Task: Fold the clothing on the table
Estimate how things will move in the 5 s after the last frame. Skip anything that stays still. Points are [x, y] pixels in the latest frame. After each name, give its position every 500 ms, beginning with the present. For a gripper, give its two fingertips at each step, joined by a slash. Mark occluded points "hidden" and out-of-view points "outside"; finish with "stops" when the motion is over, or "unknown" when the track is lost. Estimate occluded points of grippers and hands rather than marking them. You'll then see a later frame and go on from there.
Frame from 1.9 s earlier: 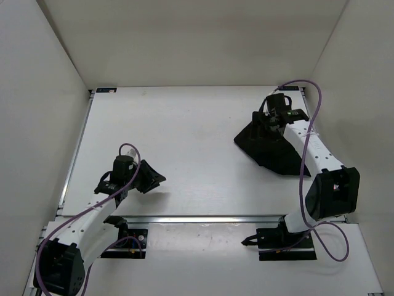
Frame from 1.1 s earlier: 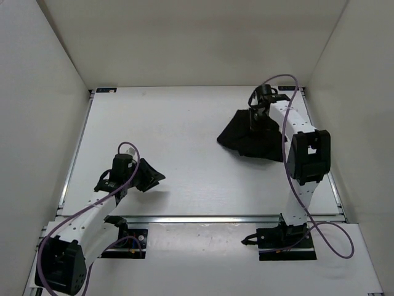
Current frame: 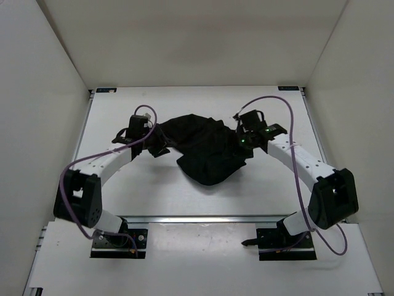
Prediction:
black pleated skirt: [205, 147] [202, 147] [208, 149] [216, 150] [213, 158] [206, 160] [200, 159] [199, 159] [196, 155] [195, 156] [190, 138]
robot's left gripper: [169, 150]/[176, 144] [178, 158]/[186, 153] [186, 153]/[194, 147] [186, 147]/[186, 147] [169, 169]/[172, 167] [169, 161]/[173, 157] [173, 137]/[178, 131] [178, 146]/[178, 146] [168, 149]/[168, 149] [172, 150]/[172, 150] [171, 145]/[171, 145]
robot's right gripper: [223, 158]/[235, 158] [216, 168]/[217, 168] [228, 177]/[230, 178] [247, 173]/[249, 174] [260, 154]/[269, 156] [213, 188]/[225, 192] [198, 183]/[207, 191] [206, 184]/[207, 185] [245, 170]/[247, 171] [222, 184]/[233, 191] [212, 172]/[214, 173]

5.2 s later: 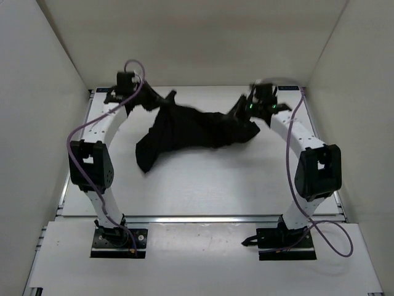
black pleated skirt: [188, 129] [202, 109] [204, 139] [204, 139] [205, 140] [207, 140] [207, 141] [216, 152] [218, 159] [202, 156] [194, 157]
robot's left gripper: [168, 102]/[168, 102] [155, 136]/[157, 134] [159, 178]/[164, 175] [167, 167]/[167, 167] [161, 187]/[161, 187] [163, 116]/[166, 112] [156, 153]/[161, 146] [162, 149]/[162, 149] [180, 179]/[180, 179] [179, 172]/[179, 172] [174, 178]/[177, 175]
robot's right gripper: [222, 120]/[223, 121] [246, 141]/[249, 143] [245, 175]/[254, 180] [239, 173]/[240, 174] [243, 191]/[245, 192] [253, 123]/[260, 127] [250, 158]/[260, 166] [246, 158]/[247, 159] [269, 158]/[271, 158] [187, 155]/[188, 154] [170, 164]/[171, 163]

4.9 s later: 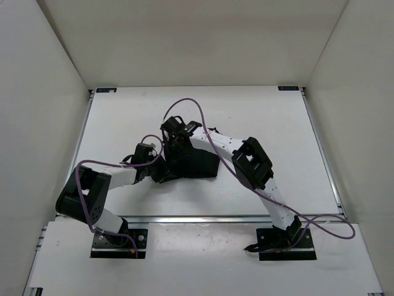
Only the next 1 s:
robot's left gripper: [175, 178]/[177, 176] [164, 180]/[170, 174] [148, 164]/[155, 157]
robot's right gripper: [172, 166]/[173, 165] [175, 167]/[178, 165] [177, 157]/[193, 151]

